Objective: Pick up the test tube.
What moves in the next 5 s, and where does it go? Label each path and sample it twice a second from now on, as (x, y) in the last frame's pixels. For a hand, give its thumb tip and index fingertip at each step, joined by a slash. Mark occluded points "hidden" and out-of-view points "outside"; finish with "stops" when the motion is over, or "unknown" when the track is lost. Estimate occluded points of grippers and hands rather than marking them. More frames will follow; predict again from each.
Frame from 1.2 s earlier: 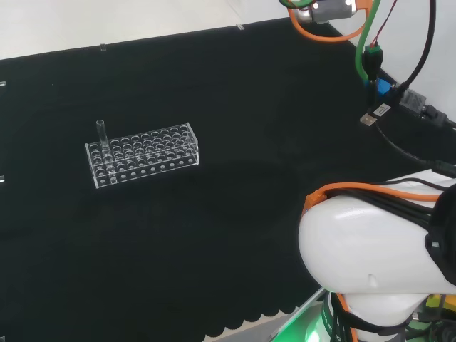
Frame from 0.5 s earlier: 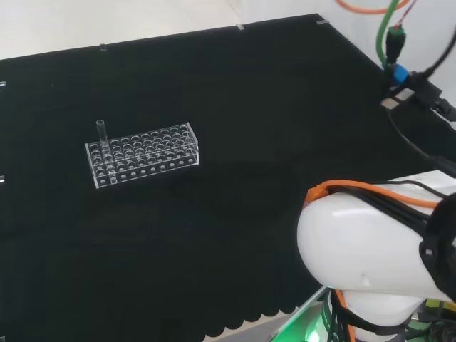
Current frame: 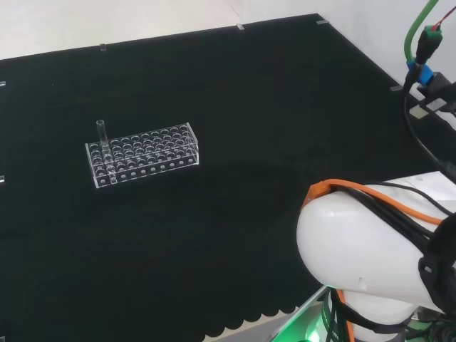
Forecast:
white and black robot hand: outside outside outside outside outside (179, 44)/(182, 10) (152, 66)/(152, 33) (130, 89)/(128, 60) (107, 117)/(105, 91) (91, 129)/(88, 105) (91, 134)/(87, 113)

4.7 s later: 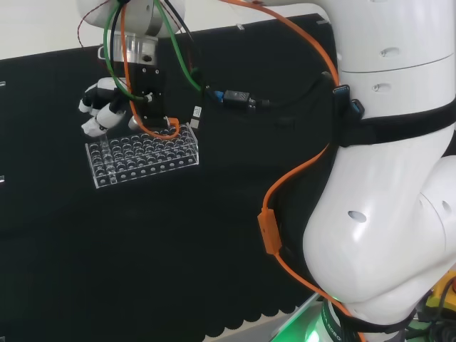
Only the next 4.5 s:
clear test tube: (107, 152) (107, 152) (107, 152) (107, 152) (107, 152) (106, 152) (106, 151) (106, 147) (105, 143) (104, 140)
white and black robot hand: (86, 131)/(83, 108) (95, 136)/(90, 116) (95, 137)/(91, 119) (96, 138)/(91, 122) (95, 138)/(92, 125) (94, 138)/(92, 126) (93, 136)/(92, 125) (93, 133)/(92, 122) (93, 129)/(91, 117) (92, 126)/(90, 115)

